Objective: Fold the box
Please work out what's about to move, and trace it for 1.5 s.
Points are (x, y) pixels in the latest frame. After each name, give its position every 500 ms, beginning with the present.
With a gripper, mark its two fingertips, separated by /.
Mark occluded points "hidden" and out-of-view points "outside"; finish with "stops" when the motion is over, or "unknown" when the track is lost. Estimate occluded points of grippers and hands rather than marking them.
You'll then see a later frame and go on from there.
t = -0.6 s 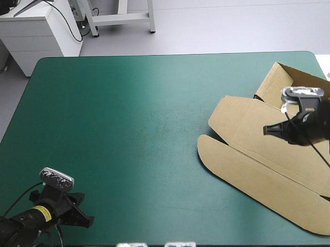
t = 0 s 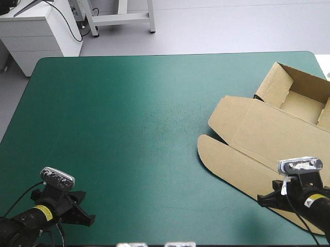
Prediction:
right gripper: (274, 182)/(274, 182) (273, 190)/(273, 190) stops

